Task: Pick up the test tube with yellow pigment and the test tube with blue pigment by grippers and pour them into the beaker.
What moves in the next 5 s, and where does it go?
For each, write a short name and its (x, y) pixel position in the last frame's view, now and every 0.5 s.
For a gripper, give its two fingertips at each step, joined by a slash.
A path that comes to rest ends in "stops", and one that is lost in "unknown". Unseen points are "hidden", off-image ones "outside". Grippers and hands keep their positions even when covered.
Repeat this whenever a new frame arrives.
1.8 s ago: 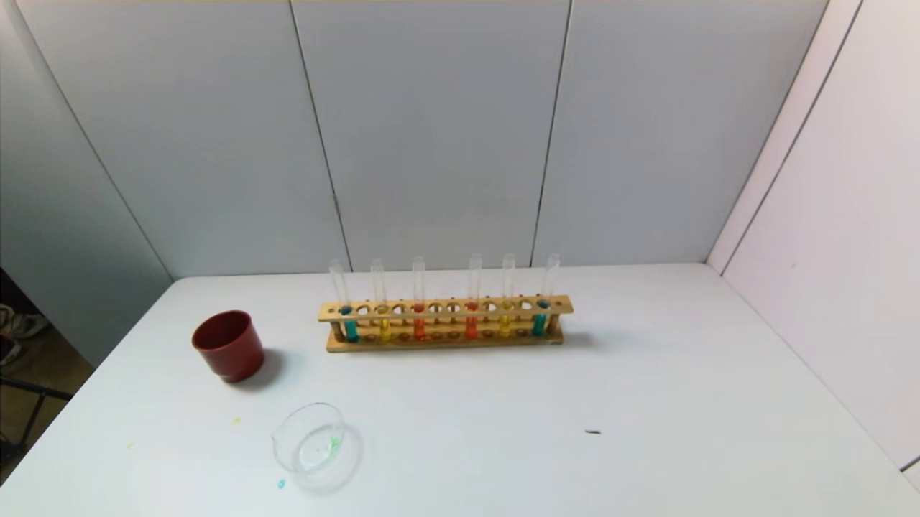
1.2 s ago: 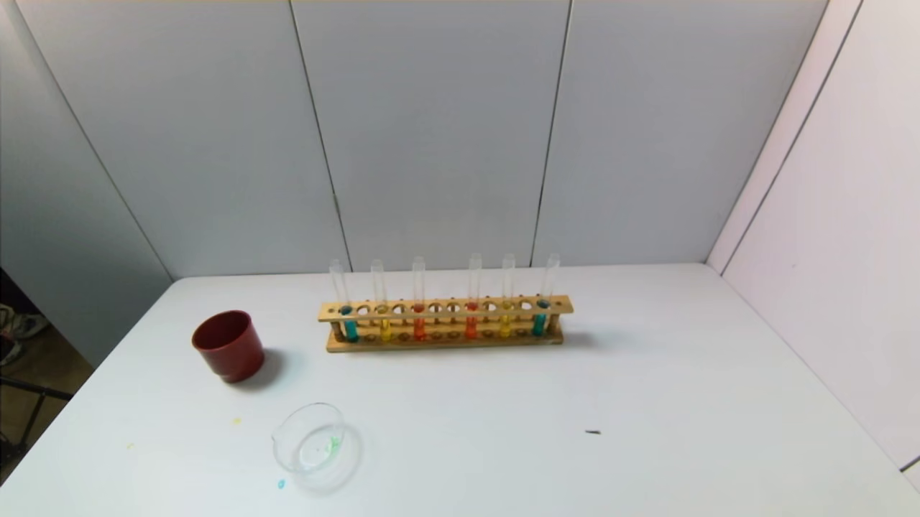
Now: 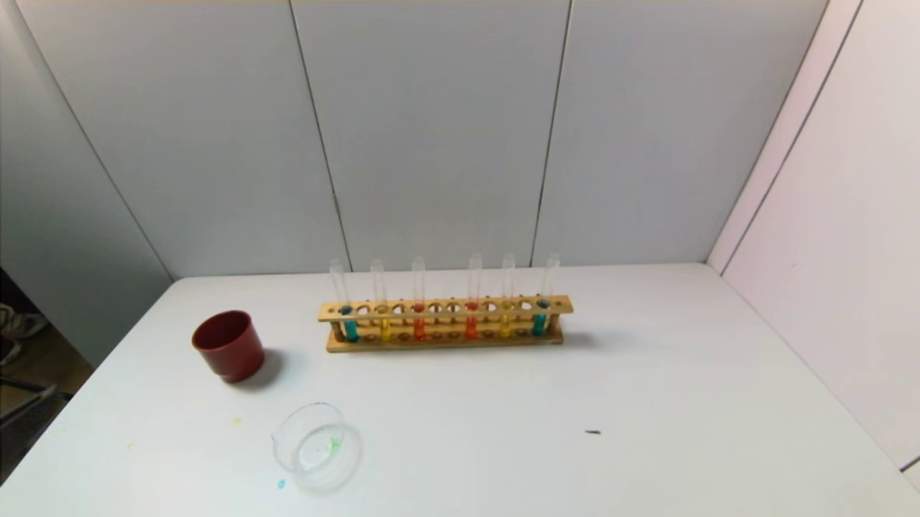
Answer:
test tube with blue pigment: (344, 302) (344, 302) (344, 302) (344, 302) (344, 302) (344, 302) (341, 303) (341, 299) (336, 287) (328, 265) (310, 237)
robot's left gripper: outside/(40, 393) (114, 261)/(203, 274) (227, 251)/(298, 261) (272, 263)/(334, 271) (290, 274)/(349, 281) (300, 273)/(357, 280) (322, 280)/(346, 283) (333, 282)/(341, 283) (329, 271)/(337, 272) (320, 247)/(329, 248) (303, 212)/(312, 213)

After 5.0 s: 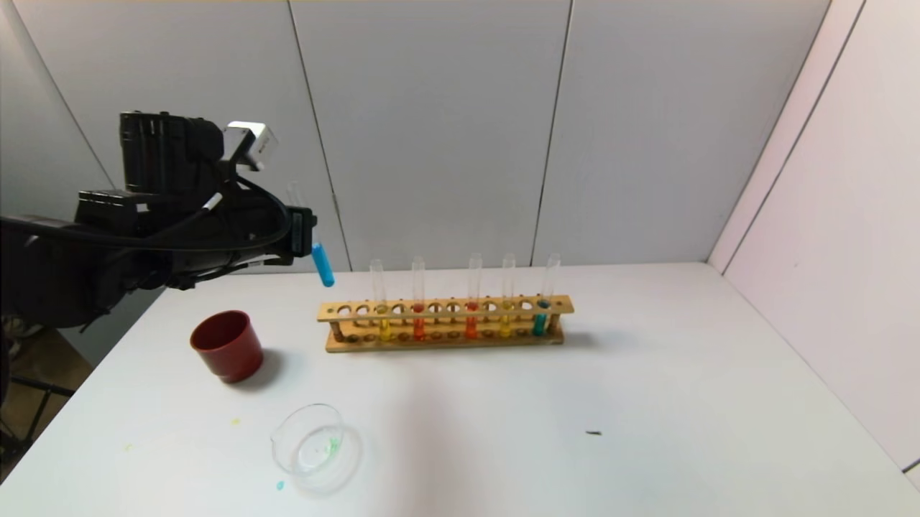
test tube with blue pigment: (310, 237) (258, 294) (205, 351) (198, 391) (215, 418) (215, 437) (212, 449) (212, 454) (209, 455) (204, 452) (200, 446)
robot's left gripper: (303, 212)/(312, 213) (235, 238)/(247, 242) (194, 315)/(205, 322) (202, 354)/(212, 362) (239, 382)/(247, 391) (234, 409)/(240, 419) (238, 422)/(243, 432) (244, 425)/(247, 437) (243, 430)/(244, 442) (242, 426)/(243, 439) (240, 422)/(240, 434)

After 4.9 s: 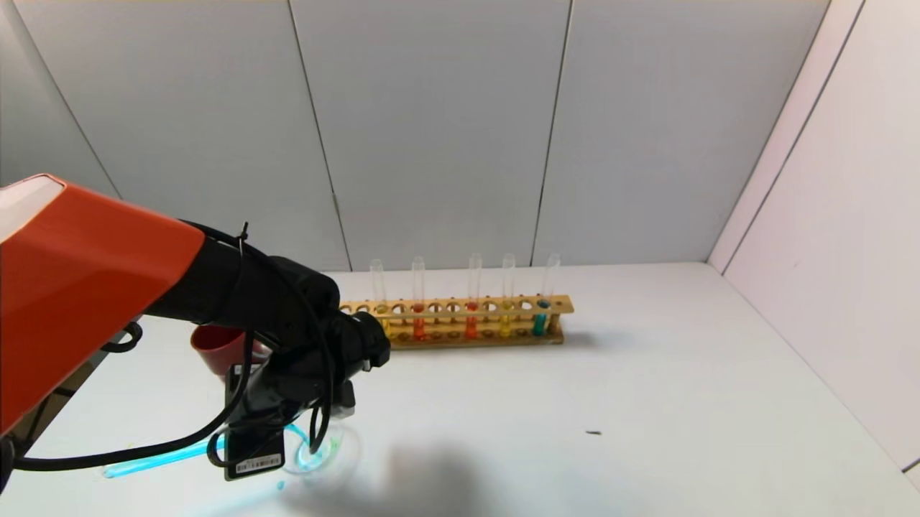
test tube with blue pigment: (200, 448) (200, 441) (201, 434) (206, 427) (210, 425) (206, 435) (202, 444) (205, 411) (213, 349) (219, 290) (209, 264)
robot's left gripper: (241, 422)/(241, 435) (240, 422)/(240, 434) (246, 412)/(245, 424) (249, 413)/(247, 426) (253, 409)/(252, 421) (255, 408)/(253, 420) (255, 409)/(254, 422) (244, 398)/(250, 409) (224, 310)/(235, 316) (213, 244)/(226, 246) (192, 228)/(204, 228)

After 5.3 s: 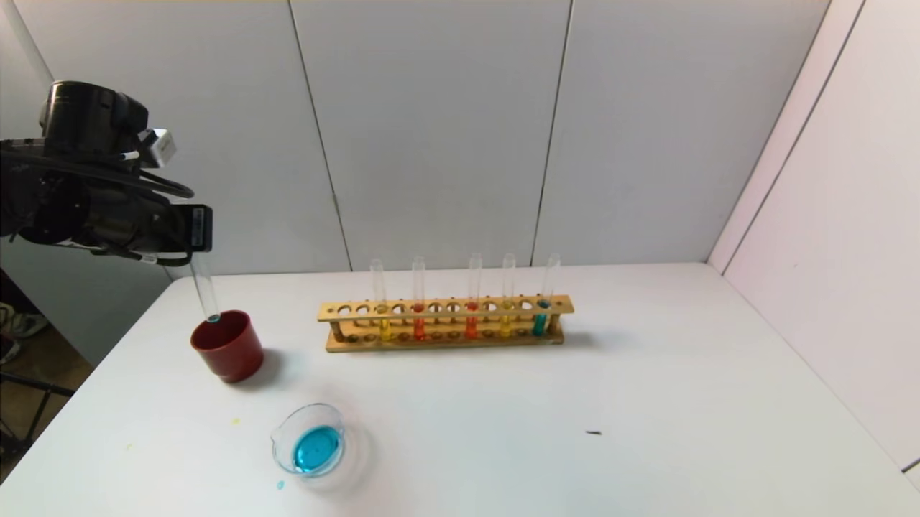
test tube with blue pigment: (201, 266) (207, 278) (214, 296) (222, 311) (230, 316) (233, 316) (233, 316) hidden (233, 316) hidden hidden
robot's left gripper: (187, 231)/(199, 231) (194, 247)/(205, 246) (206, 275)/(216, 275) (211, 305)/(221, 304) (196, 313)/(233, 310) (173, 299)/(245, 295) (204, 295)/(278, 298) (262, 288)/(337, 296) (320, 276)/(390, 284) (342, 274)/(405, 280) (344, 269)/(405, 274)

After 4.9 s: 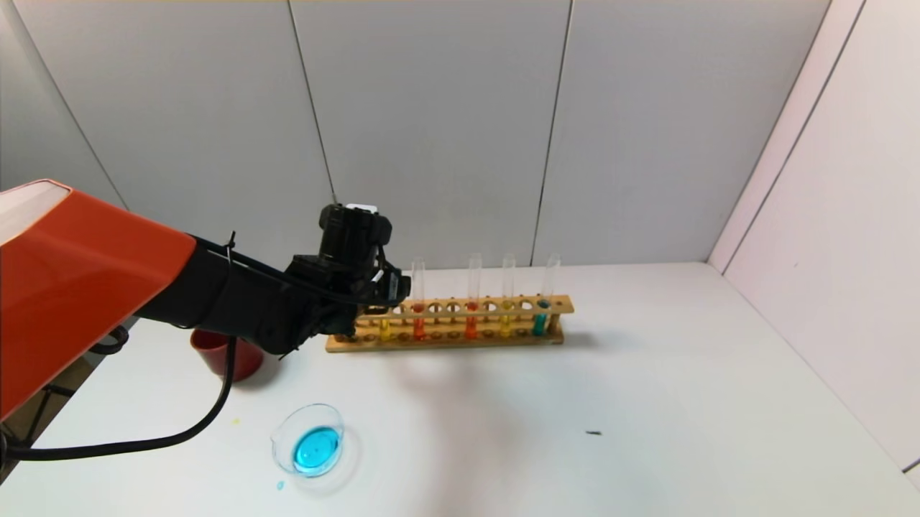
test tube with yellow pigment: (381, 300) (381, 300) (382, 300) (381, 295) (380, 277) (367, 264) (351, 253) (318, 252) (234, 322) (208, 385) (209, 426)
robot's left gripper: (343, 268)/(405, 273) (350, 275)/(399, 279) (372, 280)/(381, 281) (373, 278)/(383, 279) (372, 258)/(381, 259) (371, 240)/(381, 241) (365, 208)/(375, 208) (315, 214)/(327, 216) (231, 290)/(244, 296) (224, 350)/(235, 358) (233, 390)/(241, 399)

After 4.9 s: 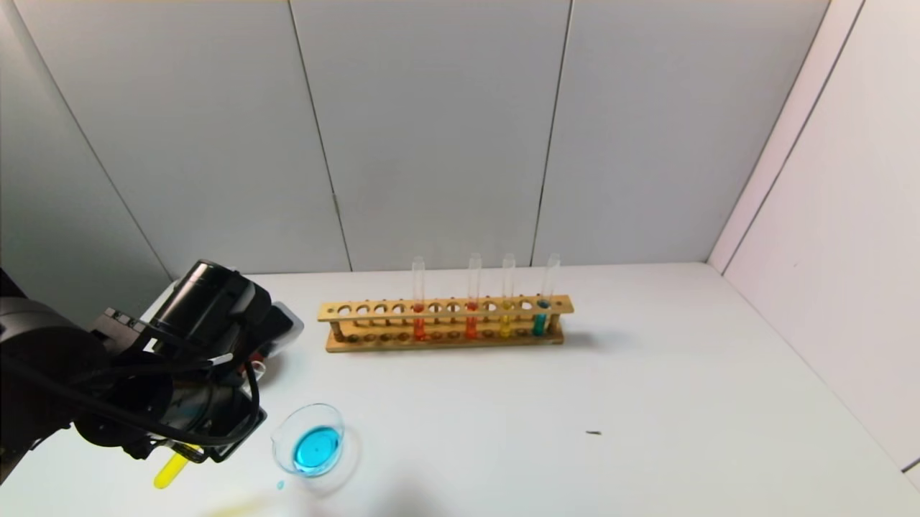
test tube with yellow pigment: (210, 425) (201, 434) (193, 442) (212, 440) (194, 451) (197, 446) (200, 440) (202, 432) (209, 430) (215, 431) (217, 431)
robot's left gripper: (233, 386)/(242, 395) (227, 408)/(234, 419) (230, 408)/(234, 419) (248, 412)/(251, 424) (235, 427)/(237, 440) (239, 425)/(239, 438) (247, 417)/(247, 429) (247, 412)/(246, 425) (255, 412)/(253, 425) (259, 419)/(257, 432) (260, 420)/(257, 433)

